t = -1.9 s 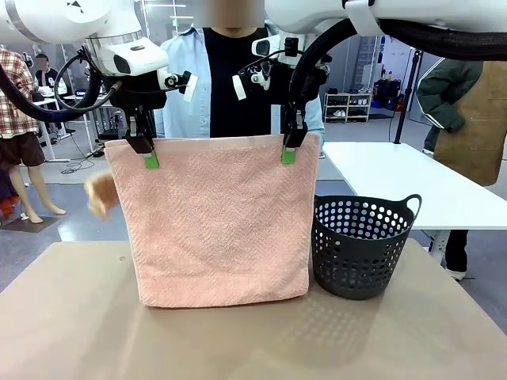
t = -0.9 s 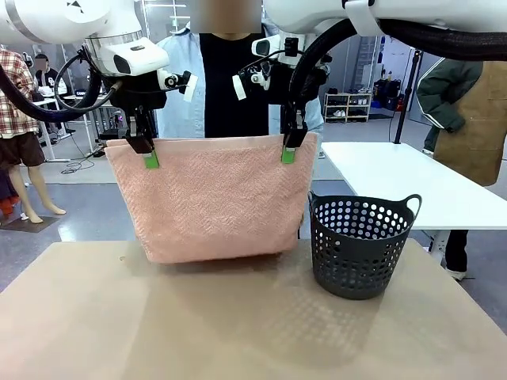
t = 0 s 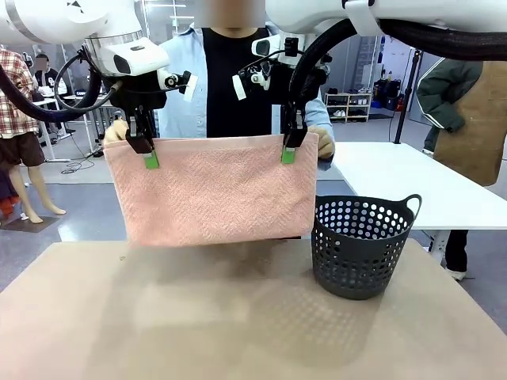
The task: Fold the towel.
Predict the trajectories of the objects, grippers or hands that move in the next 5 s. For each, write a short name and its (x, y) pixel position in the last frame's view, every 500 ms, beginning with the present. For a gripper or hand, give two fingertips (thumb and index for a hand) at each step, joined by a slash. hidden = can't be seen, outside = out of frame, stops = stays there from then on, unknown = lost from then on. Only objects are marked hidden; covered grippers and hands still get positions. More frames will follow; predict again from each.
pink towel: (215, 189) (215, 196) (215, 191) (215, 189) (217, 185) (219, 181) (220, 179) (223, 181) (224, 178) (225, 171) (219, 179)
hand on the left: (121, 136)/(119, 148) (111, 141)/(114, 159) (114, 142)/(121, 160) (118, 142)/(125, 159) (123, 141)/(129, 158) (125, 138)/(133, 154) (125, 133)/(134, 150) (130, 134)/(136, 150) (131, 130)/(136, 146) (132, 124)/(139, 141) (131, 141)/(125, 157)
hand on the right: (310, 130)/(317, 146) (318, 137)/(318, 152) (317, 137)/(308, 152) (317, 137)/(305, 151) (315, 134)/(305, 149) (313, 131)/(306, 146) (315, 131)/(308, 145) (323, 136)/(311, 146) (320, 131)/(312, 142) (320, 126)/(313, 140) (299, 137)/(294, 150)
robot's left gripper: (154, 166)/(155, 165) (154, 166)/(155, 165) (155, 166)/(155, 165) (155, 166)/(155, 165) (149, 172)/(157, 152) (149, 164)/(156, 144) (146, 152)/(153, 131) (114, 98)/(115, 83) (30, 109)/(25, 90) outside outside
robot's right gripper: (286, 161)/(286, 162) (286, 161)/(286, 162) (286, 161)/(286, 162) (286, 161)/(286, 162) (285, 153)/(290, 166) (289, 142)/(294, 158) (290, 124)/(296, 143) (329, 91)/(325, 104) (403, 112)/(390, 122) (485, 138)/(461, 145) (490, 138)/(465, 146)

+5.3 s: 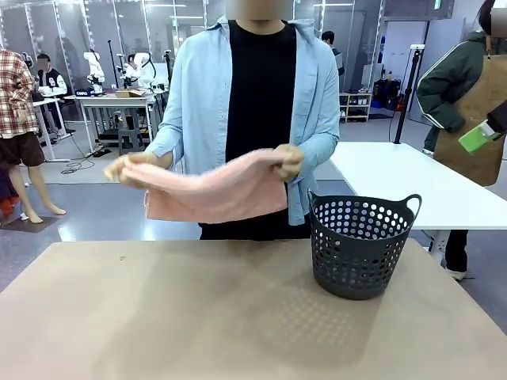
pink towel: (212, 191) (197, 244) (199, 280) (210, 281) (231, 283) (226, 286) stops
black perforated basket: (360, 245) (360, 245) (360, 245) (360, 245) (360, 245) (360, 245) (360, 245) (360, 245) (361, 238) (367, 205) (381, 158)
hand on the left: (128, 161)/(109, 176) (133, 221)/(114, 229) (156, 257)/(132, 261) (201, 230)/(183, 245) (256, 249)/(245, 271) (219, 249)/(213, 268) (214, 227)/(209, 243) (274, 193)/(273, 206) (317, 181)/(309, 215) (325, 182)/(329, 197) (360, 149)/(364, 153)
hand on the right: (277, 150)/(273, 160) (275, 234)/(279, 250) (260, 266)/(275, 284) (252, 266)/(268, 275) (263, 261)/(270, 275) (262, 263)/(274, 272) (289, 239)/(293, 246) (325, 200)/(335, 207) (365, 202)/(378, 205) (354, 178)/(365, 181) (349, 143)/(358, 145)
robot's left gripper: outside outside outside outside outside outside outside outside (33, 175)/(21, 189) (119, 232)/(97, 247) (152, 254)/(129, 271)

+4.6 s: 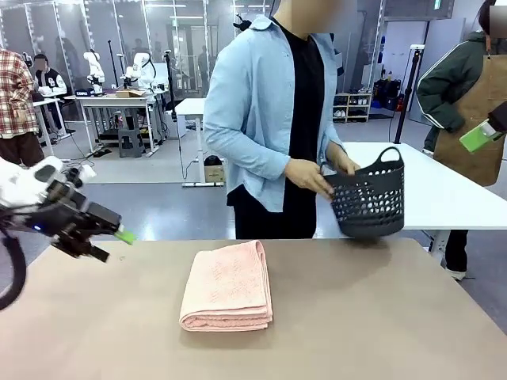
pink towel: (227, 287) (227, 287) (227, 287) (227, 287) (227, 287) (227, 287) (228, 287) (232, 287) (234, 287) (234, 287) (207, 287)
black perforated basket: (368, 199) (384, 148) (384, 149) (389, 150) stops
hand on the left: (327, 182)/(333, 193) (368, 141)/(372, 142) (341, 142)/(337, 155) (341, 142)/(337, 155) (340, 144)/(335, 157) (308, 189)/(302, 200) (265, 223)/(258, 229) (217, 223)/(213, 228) (211, 219)/(209, 225) (231, 216)/(230, 222) (228, 215)/(226, 221)
hand on the right: (352, 173)/(363, 176) (349, 135)/(357, 138) (361, 134)/(360, 146) (368, 133)/(364, 150) (362, 133)/(361, 147) (360, 151)/(361, 160) (336, 185)/(338, 190) (295, 217)/(298, 222) (290, 219)/(293, 225) (305, 214)/(306, 219) (303, 215)/(304, 220)
robot's left gripper: (131, 241)/(108, 256) (153, 254)/(129, 271) (152, 254)/(128, 271) (163, 260)/(140, 279) (184, 267)/(163, 287) (198, 272)/(180, 292) (205, 273)/(194, 290) (206, 279)/(202, 287) (207, 280)/(205, 283) (207, 280)/(205, 283) (201, 278)/(199, 281)

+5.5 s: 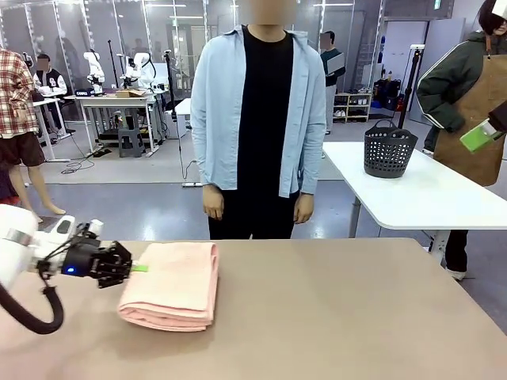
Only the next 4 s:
pink towel: (172, 286) (93, 292) (78, 294) (66, 296) stops
hand on the left: (222, 214)/(219, 220) (203, 219)/(201, 226) (198, 219)/(197, 226) (196, 219)/(194, 226) (202, 218)/(200, 225) (208, 217)/(205, 224) stops
hand on the right: (295, 218)/(297, 223) (282, 220)/(284, 225) (275, 220)/(277, 224) (271, 219)/(272, 224) (277, 218)/(278, 223) (283, 218)/(284, 222) (284, 217)/(286, 222) (283, 217)/(284, 222) (281, 217)/(282, 222)
robot's left gripper: (144, 272)/(143, 275) (63, 277)/(62, 280) (38, 277)/(34, 287) (40, 272)/(31, 288) (32, 266)/(18, 286) stops

